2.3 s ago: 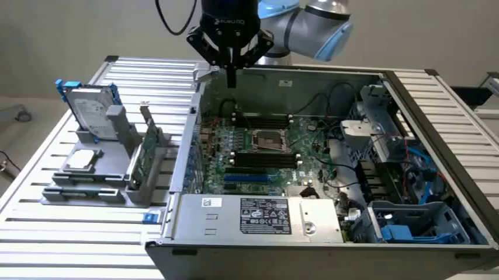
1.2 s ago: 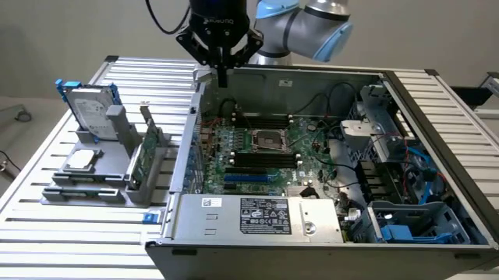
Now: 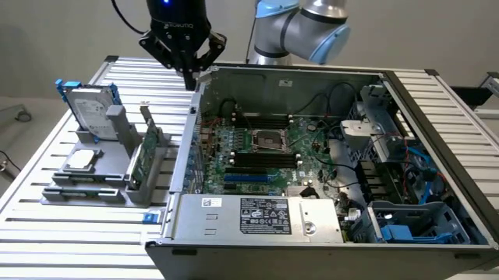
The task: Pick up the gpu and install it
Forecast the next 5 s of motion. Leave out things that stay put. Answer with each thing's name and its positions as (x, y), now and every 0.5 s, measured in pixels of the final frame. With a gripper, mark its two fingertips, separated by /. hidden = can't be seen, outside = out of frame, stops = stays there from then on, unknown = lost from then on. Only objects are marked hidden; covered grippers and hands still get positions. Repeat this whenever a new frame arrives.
gripper: (191, 88)/(191, 88) (179, 90)/(178, 90) (166, 92)/(166, 92) (159, 94)/(159, 94) (154, 96)/(154, 96) (145, 98)/(144, 98) (139, 102)/(139, 102) (135, 107)/(135, 107) (132, 111)/(131, 111) (128, 115)/(128, 115) (126, 115)/(126, 115)

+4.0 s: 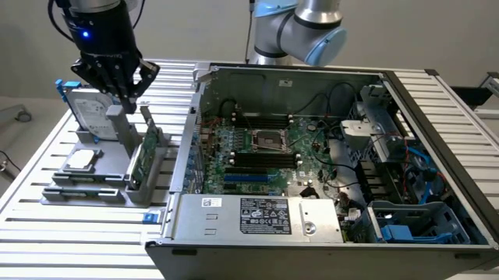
gripper: (132, 111)/(131, 111) (128, 115)/(128, 115) (126, 115)/(126, 115) (126, 115)/(126, 115) (127, 115)/(126, 115) (133, 116)/(120, 115) (136, 118)/(114, 116) (136, 122)/(114, 120) (137, 125)/(116, 124) (139, 128)/(117, 127) (140, 132)/(119, 131)

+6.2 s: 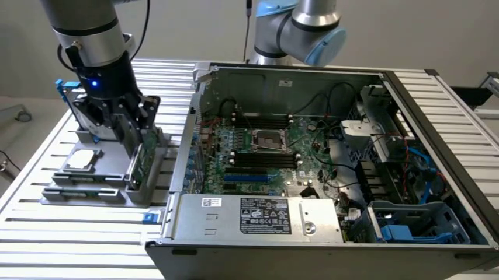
gripper: (143, 140)/(123, 139) (144, 143)/(124, 142) (145, 145)/(126, 144) (147, 148)/(128, 147) (149, 150)/(130, 149) (149, 150)/(130, 149) (148, 150)/(129, 150) (148, 151)/(129, 151) (149, 151)/(130, 151) (146, 152)/(133, 152) (145, 152)/(134, 152)

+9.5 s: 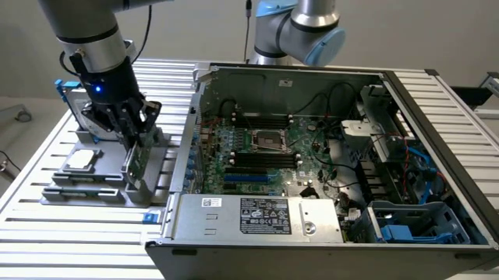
green graphics card: (140, 149) (136, 142) (134, 135) (135, 127) (139, 119) (143, 110) (149, 101) (156, 96) (165, 92) (179, 93) (193, 94)
gripper: (141, 143)/(133, 143) (138, 135)/(130, 135) (136, 127)/(127, 127) (136, 118)/(126, 118) (140, 108)/(131, 108) (147, 99)/(137, 99) (153, 88)/(142, 88) (159, 79)/(148, 79) (171, 78)/(160, 77) (185, 78)/(174, 77) (200, 79)/(189, 78)

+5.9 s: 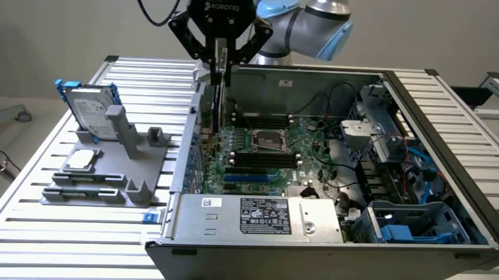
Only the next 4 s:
green graphics card: (219, 96) (235, 103) (249, 108) (262, 113) (267, 116) stops
gripper: (227, 84)/(216, 83) (241, 89)/(231, 88) (255, 95)/(245, 94) (268, 99)/(258, 99) (272, 103)/(262, 102) stops

